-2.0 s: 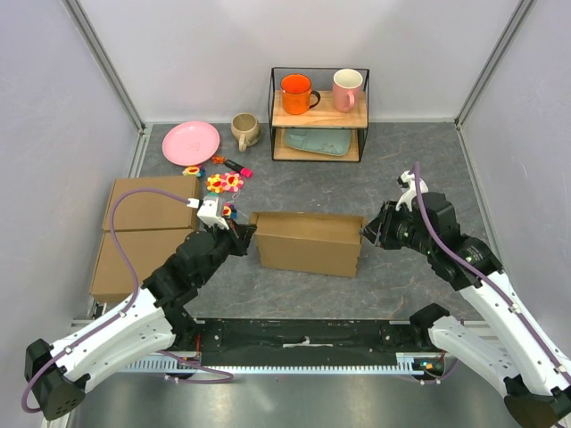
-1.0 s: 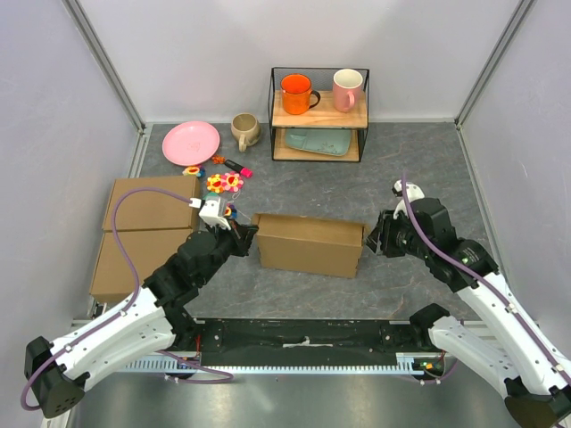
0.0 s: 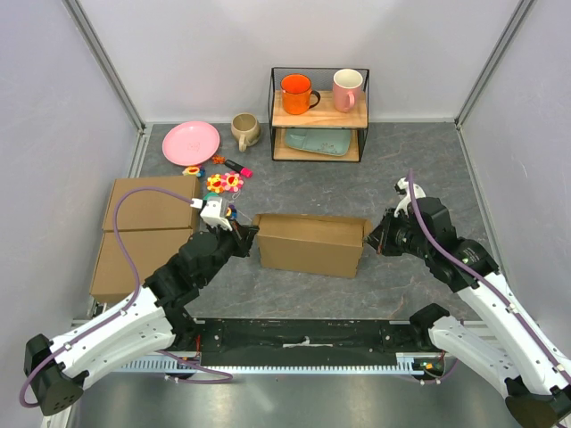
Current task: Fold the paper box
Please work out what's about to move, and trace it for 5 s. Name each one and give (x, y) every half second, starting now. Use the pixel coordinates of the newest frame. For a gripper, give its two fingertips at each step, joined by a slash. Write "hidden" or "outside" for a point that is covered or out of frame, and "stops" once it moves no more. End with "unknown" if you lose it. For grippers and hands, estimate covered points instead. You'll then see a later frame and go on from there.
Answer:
robot's right gripper: (365, 239)/(365, 239) (365, 238)/(365, 238) (364, 237)/(364, 237) (366, 238)/(366, 238) (367, 238)/(375, 239) (367, 219)/(380, 220) (367, 221)/(376, 221) (365, 228)/(372, 227) (368, 228)/(368, 228) (365, 234)/(365, 234) (366, 234)/(366, 234)

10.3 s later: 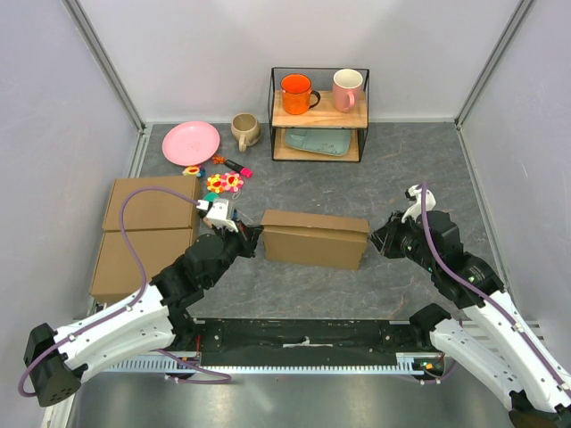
robot's left gripper: (262, 226)/(262, 226) (262, 226)/(262, 226) (263, 226)/(263, 226) (263, 226)/(263, 226) (256, 229)/(261, 230) (248, 209)/(248, 209) (268, 217)/(268, 217) (265, 202)/(265, 202) (275, 220)/(275, 220) (275, 221)/(275, 221) (265, 213)/(268, 213)
robot's right gripper: (369, 235)/(371, 235) (369, 234)/(369, 234) (371, 254)/(371, 254) (367, 211)/(369, 211) (352, 225)/(353, 225) (351, 223)/(351, 223) (350, 224)/(351, 224) (350, 224)/(351, 224) (353, 209)/(353, 209) (355, 227)/(356, 227) (358, 216)/(366, 217)

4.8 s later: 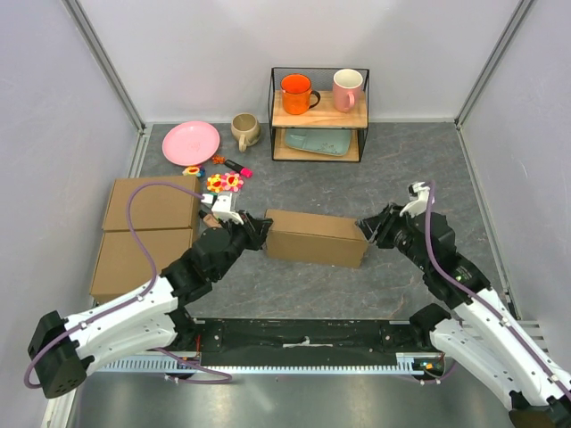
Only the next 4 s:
brown cardboard box: (317, 238) (318, 238) (318, 238) (318, 241) (318, 247) (318, 277) (318, 300) (314, 283) (308, 250)
robot's left gripper: (268, 218)/(270, 218) (264, 216)/(266, 216) (265, 217)/(266, 218) (257, 209)/(262, 209) (266, 222)/(266, 223) (240, 239)/(245, 241) (251, 264)/(261, 263) (269, 277)/(272, 277) (262, 233)/(264, 232)
robot's right gripper: (357, 221)/(365, 222) (362, 219)/(367, 220) (352, 234)/(354, 234) (364, 214)/(378, 217) (359, 234)/(367, 235) (360, 246)/(378, 246) (352, 263)/(374, 271) (351, 276)/(361, 279) (343, 236)/(352, 240)

